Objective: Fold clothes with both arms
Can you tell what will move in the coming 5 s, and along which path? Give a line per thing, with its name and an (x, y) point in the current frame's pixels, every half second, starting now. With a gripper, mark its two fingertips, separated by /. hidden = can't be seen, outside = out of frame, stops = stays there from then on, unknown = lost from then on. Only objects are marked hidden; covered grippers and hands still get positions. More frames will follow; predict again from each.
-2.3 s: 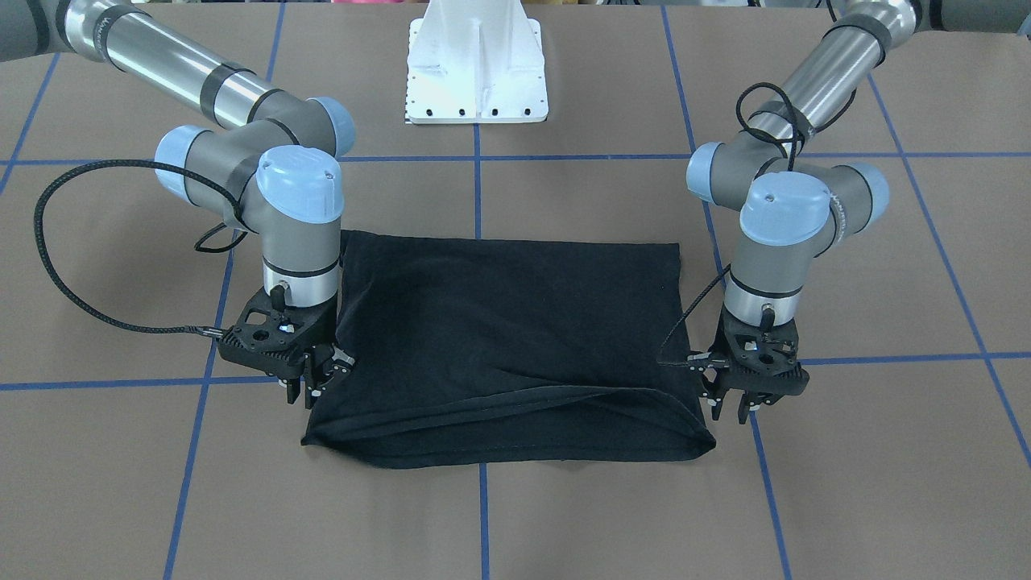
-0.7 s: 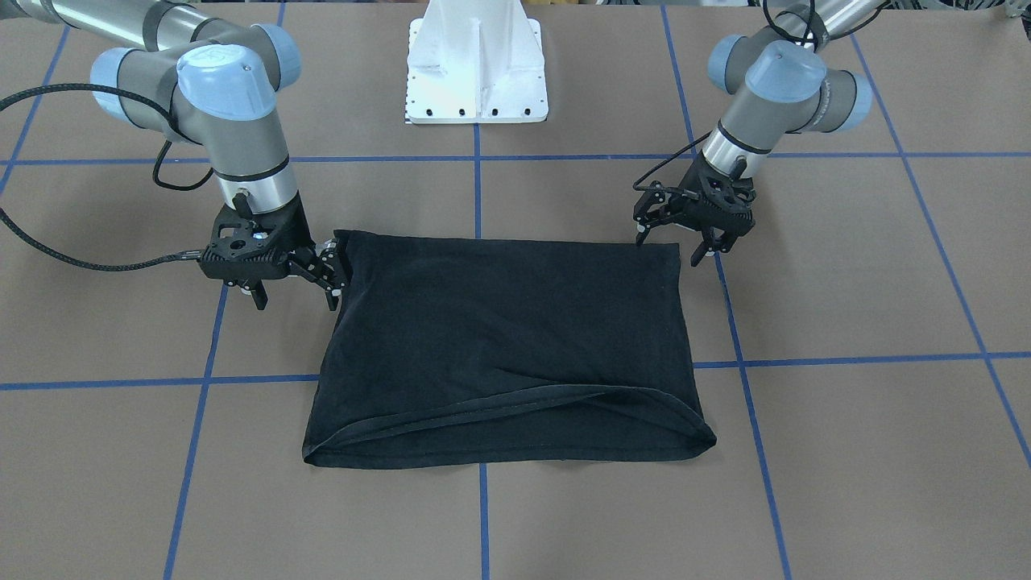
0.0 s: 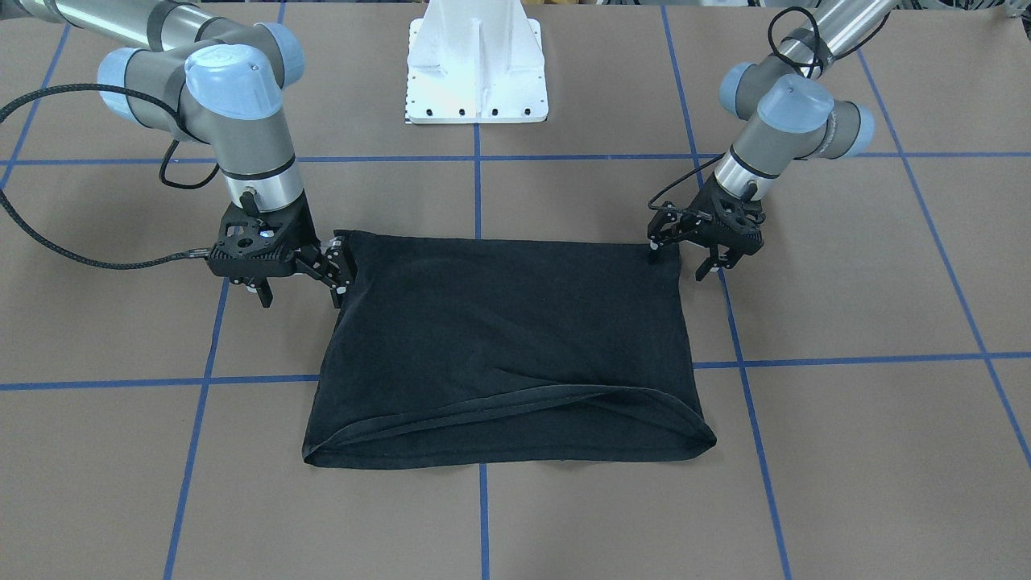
black garment: (507, 353) (507, 353) (507, 353) (517, 349) (534, 341) (574, 353) (628, 376) (638, 396) stops
robot's left gripper: (698, 278)/(651, 259) (682, 271)/(643, 255) (671, 264)/(639, 251) (668, 259)/(650, 252) (686, 232)/(684, 232) (766, 284)/(765, 283) (828, 412)/(826, 412) (837, 505)/(832, 504) (935, 521)/(874, 494) (970, 452)/(894, 420) (969, 434)/(895, 405)
robot's right gripper: (337, 305)/(273, 304) (337, 305)/(272, 304) (336, 305)/(271, 305) (338, 304)/(274, 304) (345, 301)/(281, 301) (352, 297)/(288, 297) (357, 294)/(293, 296) (363, 287)/(300, 290) (401, 287)/(340, 290) (470, 306)/(410, 310) (494, 289)/(441, 305)

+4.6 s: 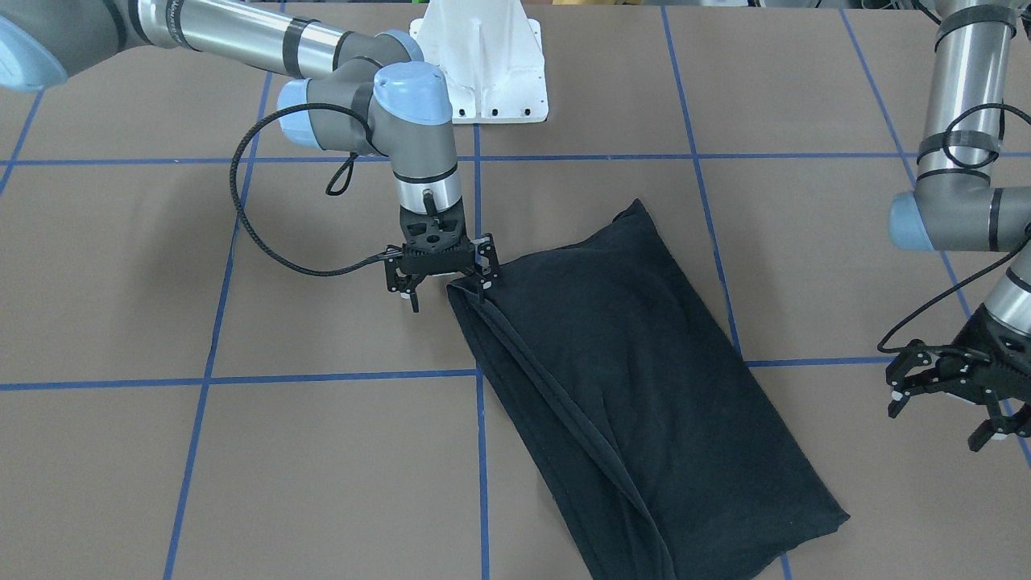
black garment: (641, 403) (641, 403) (641, 403) (641, 403) (641, 403) (641, 403) (641, 403) (635, 401) (627, 398) (619, 395) (619, 395)
robot's left gripper: (969, 445)/(894, 414) (969, 433)/(895, 404) (969, 432)/(895, 404) (969, 432)/(895, 404) (968, 432)/(895, 404) (967, 432)/(894, 404) (967, 432)/(894, 404) (967, 432)/(894, 404) (965, 432)/(893, 404) (947, 426)/(876, 402) (893, 401)/(828, 380)
robot's right gripper: (479, 301)/(419, 309) (496, 293)/(446, 308) (497, 298)/(464, 311) (496, 307)/(474, 317) (496, 306)/(478, 315) (489, 311)/(489, 311) (487, 314)/(487, 314) (446, 299)/(446, 299) (438, 283)/(438, 283) (479, 292)/(444, 299) (516, 295)/(463, 288)

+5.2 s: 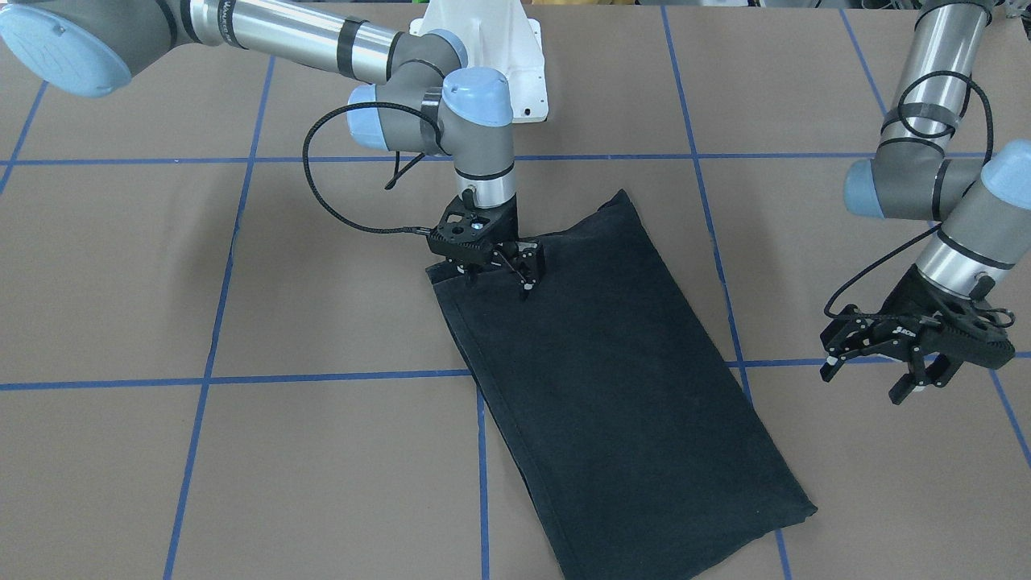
black garment: (619, 395) (619, 395) (619, 395) (619, 395) (619, 395) (621, 396) (622, 396) (596, 377) (573, 359) stops
robot's left gripper: (890, 399)/(826, 378) (890, 397)/(826, 376) (888, 398)/(824, 377) (887, 398)/(824, 377) (887, 398)/(823, 377) (887, 397)/(823, 377) (886, 398)/(822, 377) (882, 397)/(819, 376) (867, 393)/(805, 372) (735, 320)/(684, 299) (654, 222)/(614, 209)
robot's right gripper: (522, 298)/(473, 286) (521, 303)/(474, 289) (519, 306)/(474, 293) (516, 306)/(485, 297) (517, 309)/(488, 300) (503, 314)/(500, 313) (502, 312)/(501, 312) (468, 285)/(466, 285) (477, 226)/(475, 225) stops

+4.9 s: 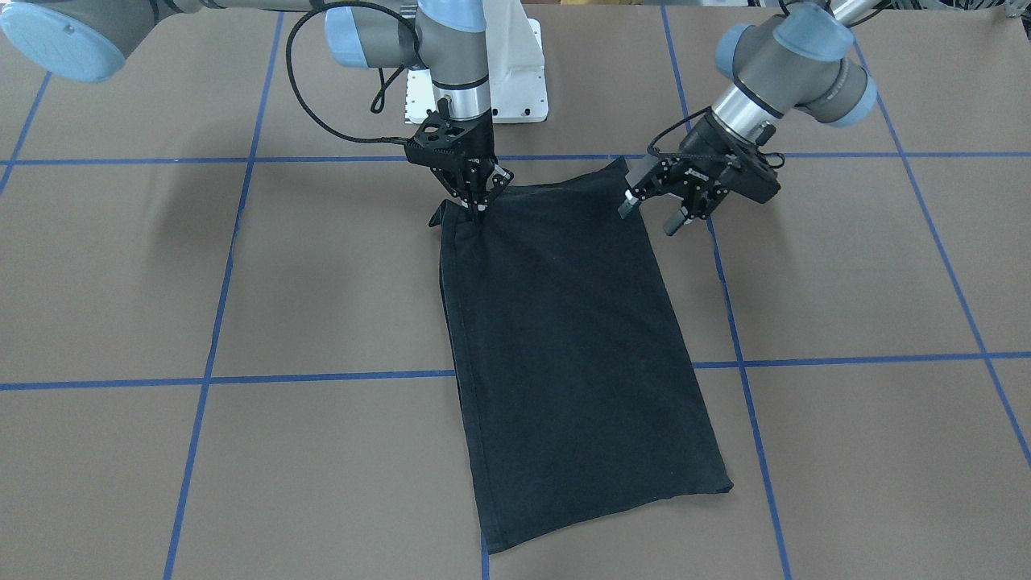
black garment: (572, 356) (572, 356) (572, 356) (572, 356) (572, 356) (572, 356) (571, 356) (553, 331) (517, 275) (511, 267) (511, 269)
robot's left gripper: (664, 233)/(623, 218) (652, 196)/(615, 188) (642, 179)/(606, 172) (634, 176)/(605, 170) (627, 172)/(603, 166) (619, 169)/(605, 166) (614, 169)/(611, 168) (605, 155)/(604, 154) (597, 124)/(596, 124) (593, 109)/(592, 109) (601, 126)/(600, 126)
robot's right gripper: (479, 221)/(477, 221) (478, 222)/(476, 222) (477, 223)/(475, 223) (477, 224)/(475, 224) (476, 225)/(474, 225) (476, 225)/(474, 224) (476, 225)/(474, 224) (467, 211)/(465, 210) (446, 137)/(445, 137) (439, 135)/(437, 135) (432, 150)/(431, 150)

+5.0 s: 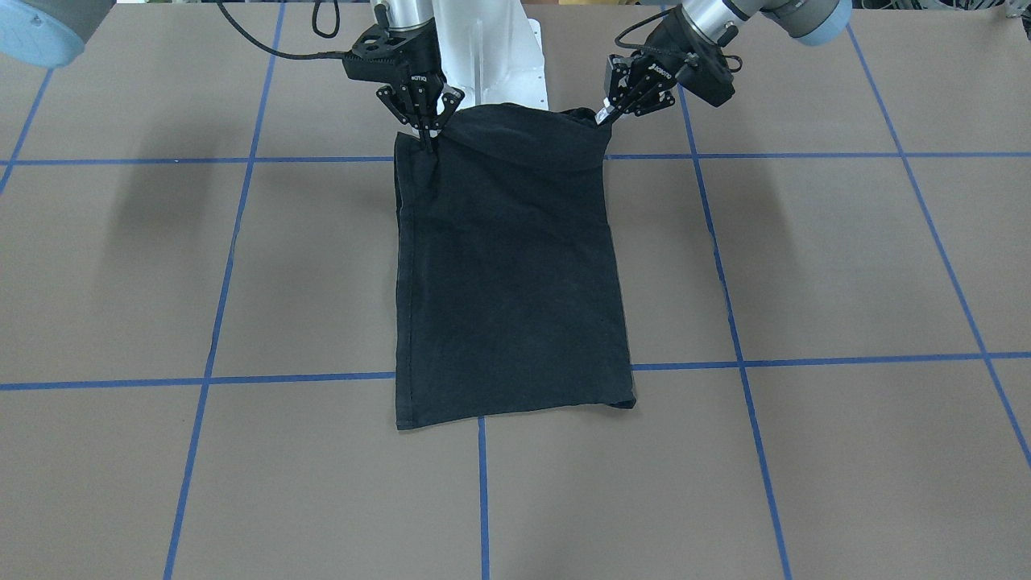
black garment: (511, 269) (511, 287) (511, 304) (511, 317) (512, 329) (513, 335) (513, 341) stops
robot's left gripper: (600, 129)/(599, 128) (584, 168)/(582, 168) (589, 234)/(588, 234) (600, 298)/(598, 298) (606, 346)/(604, 346) (617, 380)/(616, 380) (620, 391)/(619, 391) (637, 397)/(611, 396) (709, 408)/(645, 393) (735, 408)/(670, 388) (741, 399)/(676, 379)
robot's right gripper: (432, 152)/(430, 151) (421, 181)/(419, 180) (441, 224)/(439, 224) (444, 256)/(442, 256) (457, 304)/(454, 304) (452, 328)/(450, 328) (449, 331)/(447, 331) (457, 338)/(435, 330) (495, 322)/(436, 310) (533, 289)/(480, 282) (531, 309)/(522, 307)

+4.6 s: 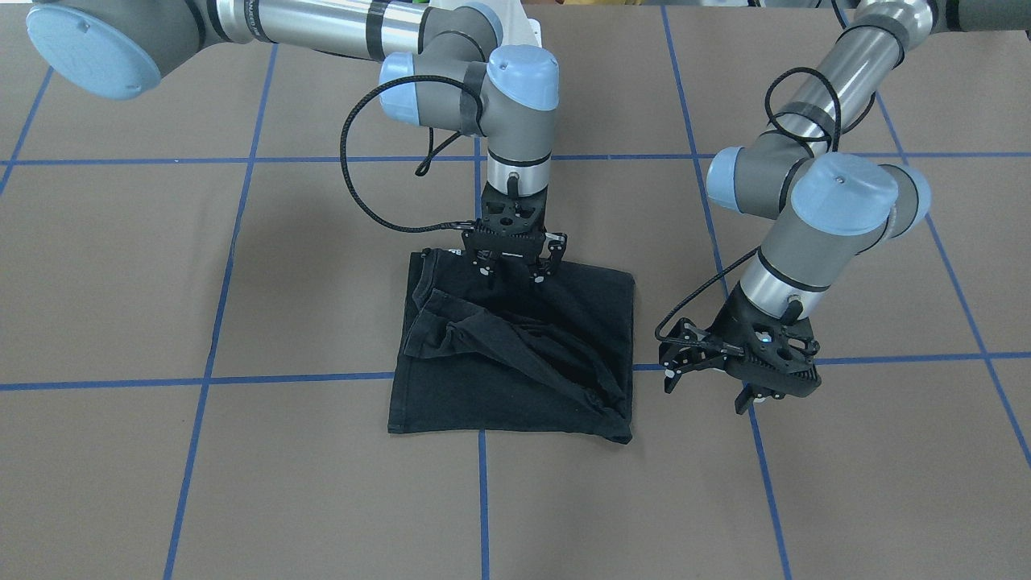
robot's left gripper: (735, 407)/(670, 387) (742, 397)/(678, 377) (746, 394)/(681, 375) (746, 394)/(682, 374) (747, 392)/(683, 373) (747, 391)/(683, 372) (744, 389)/(680, 371) (743, 386)/(679, 369) (742, 385)/(678, 367) (761, 357)/(697, 344) (835, 315)/(771, 319)
robot's right gripper: (532, 291)/(491, 285) (524, 317)/(523, 317) (490, 390)/(490, 390) (484, 469)/(484, 469) (524, 439)/(519, 438) (533, 367)/(533, 367) (479, 365)/(479, 365) (416, 432)/(415, 432) (418, 480)/(418, 480) (448, 459)/(409, 453) (358, 408)/(289, 402)

